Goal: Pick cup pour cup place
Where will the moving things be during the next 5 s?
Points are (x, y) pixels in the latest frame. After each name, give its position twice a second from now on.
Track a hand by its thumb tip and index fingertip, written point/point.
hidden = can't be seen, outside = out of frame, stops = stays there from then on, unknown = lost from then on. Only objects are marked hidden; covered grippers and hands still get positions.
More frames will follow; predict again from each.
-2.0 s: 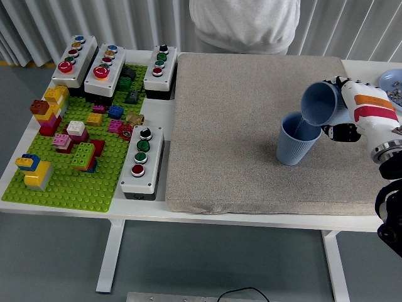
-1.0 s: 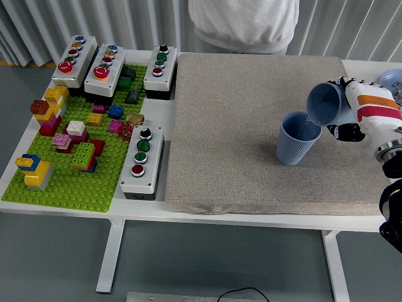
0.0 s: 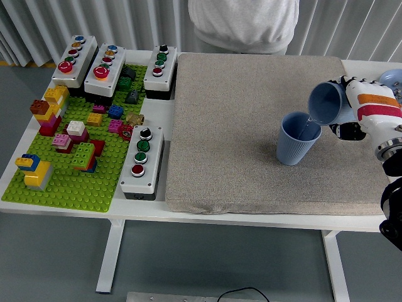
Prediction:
smooth blue cup: (340, 106) (339, 108) (342, 104) (344, 102) (341, 101) (339, 104) (339, 103) (339, 101) (340, 101) (345, 94) (361, 83)
five-fingered robot hand: (329, 126)/(330, 81) (329, 127)/(327, 84) (332, 123)/(329, 80) (334, 121)/(329, 77) (332, 120)/(325, 77) (330, 122)/(323, 80) (331, 121)/(322, 78) (332, 120)/(322, 77) (332, 118)/(323, 75) (336, 113)/(330, 68) (350, 102)/(353, 59)

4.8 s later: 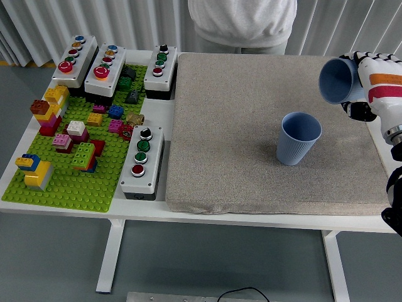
smooth blue cup: (351, 84) (375, 82) (393, 84) (388, 104) (380, 124) (370, 133) (367, 136) stops
five-fingered robot hand: (342, 104)/(339, 57) (361, 99)/(373, 60) (375, 97)/(400, 68) (366, 109)/(401, 95) (361, 124)/(399, 120) (349, 133)/(391, 129) (345, 137)/(387, 131) (343, 138)/(385, 133) (341, 138)/(384, 133) (343, 137)/(388, 131) (345, 137)/(393, 129)
human hand: outside outside outside (314, 11)/(309, 15) (362, 5)/(357, 7) outside outside outside outside outside outside

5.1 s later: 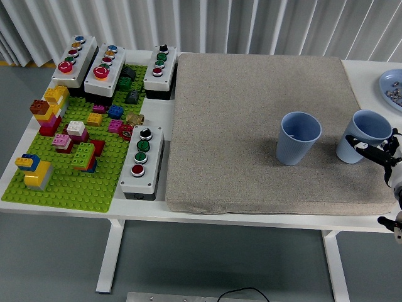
five-fingered robot hand: (345, 137)/(394, 129) (349, 138)/(397, 130) (349, 141)/(388, 125) (359, 146)/(392, 125) (368, 148)/(396, 130) (391, 135)/(401, 123) outside outside outside outside outside

